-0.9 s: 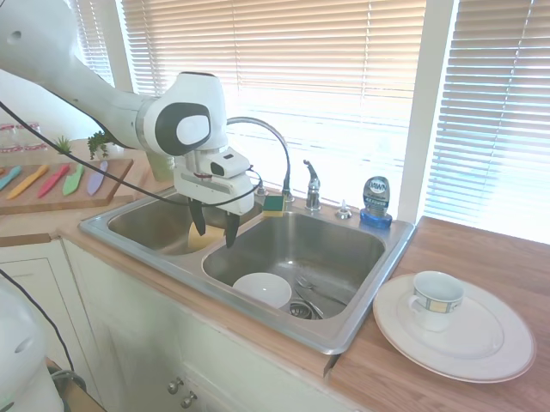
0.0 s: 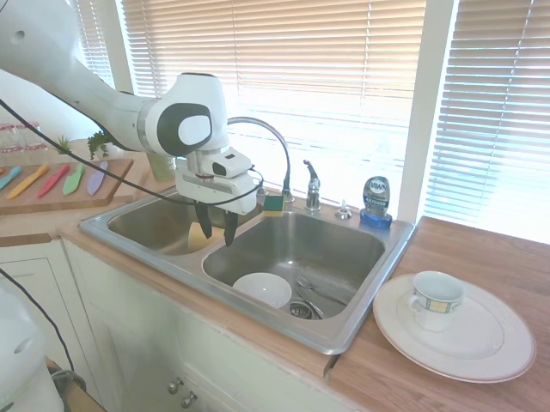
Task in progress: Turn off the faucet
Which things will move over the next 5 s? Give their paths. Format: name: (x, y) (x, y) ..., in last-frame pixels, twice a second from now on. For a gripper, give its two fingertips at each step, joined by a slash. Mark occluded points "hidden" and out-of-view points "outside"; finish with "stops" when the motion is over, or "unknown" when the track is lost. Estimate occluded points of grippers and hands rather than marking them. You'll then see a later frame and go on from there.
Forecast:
gripper: (232, 242)/(210, 233) (230, 235)/(218, 230) (243, 200)/(243, 200) (280, 174)/(280, 174) (304, 150)/(304, 150) (307, 156)/(307, 156) (311, 162)/(311, 162) (309, 172)/(309, 172) (306, 172)/(306, 172) (286, 191)/(286, 191) (251, 221)/(251, 221)

